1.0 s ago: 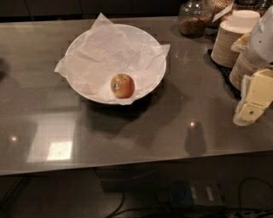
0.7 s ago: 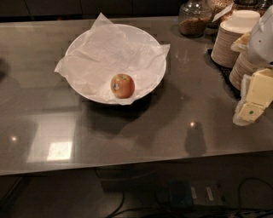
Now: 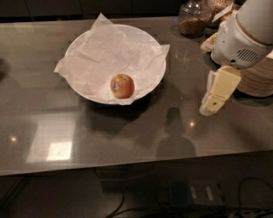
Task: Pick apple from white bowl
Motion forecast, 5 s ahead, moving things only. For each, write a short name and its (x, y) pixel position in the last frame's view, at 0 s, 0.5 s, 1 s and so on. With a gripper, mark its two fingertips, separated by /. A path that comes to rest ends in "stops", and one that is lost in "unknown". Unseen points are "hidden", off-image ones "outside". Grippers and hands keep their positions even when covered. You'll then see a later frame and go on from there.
robot gripper: (206, 112)/(202, 47) (187, 109)/(183, 47) (187, 109)/(185, 47) (169, 93)/(170, 38) (157, 88)/(158, 37) (149, 89)/(147, 40) (140, 89)/(136, 43) (139, 90)/(138, 51) (138, 88)/(138, 56) (135, 87)/(134, 55) (131, 87)/(131, 54)

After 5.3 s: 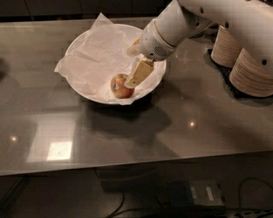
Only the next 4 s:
red-yellow apple: (123, 86) (123, 86) (123, 86) (123, 86) (122, 85) (122, 84) (120, 82) (111, 72) (107, 63)
robot gripper: (128, 86)/(128, 53) (128, 88)/(128, 58) (124, 92)/(124, 64) (121, 95)/(120, 71) (120, 96)/(118, 73) (120, 97)/(117, 76) (119, 96)/(115, 75) (111, 86)/(105, 65) (107, 78)/(102, 54)

